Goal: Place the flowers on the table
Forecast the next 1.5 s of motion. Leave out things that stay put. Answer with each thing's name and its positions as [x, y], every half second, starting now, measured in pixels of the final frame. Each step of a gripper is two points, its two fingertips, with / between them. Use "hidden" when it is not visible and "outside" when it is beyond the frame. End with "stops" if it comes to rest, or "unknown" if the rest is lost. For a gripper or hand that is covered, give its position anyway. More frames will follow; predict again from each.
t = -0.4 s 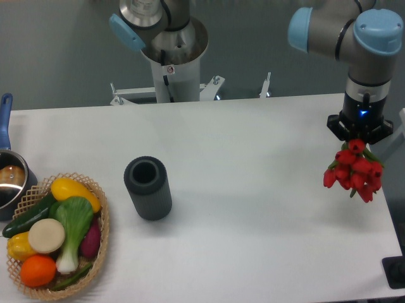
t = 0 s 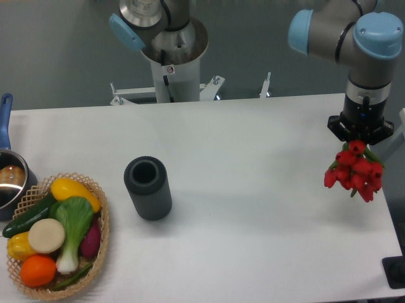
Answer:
red tulip bouquet: [355, 170] [331, 188] [303, 212] [275, 235]
black robot gripper: [352, 146]/[361, 148] [330, 166]/[340, 169] [300, 185]/[319, 190] [269, 204]/[298, 211]

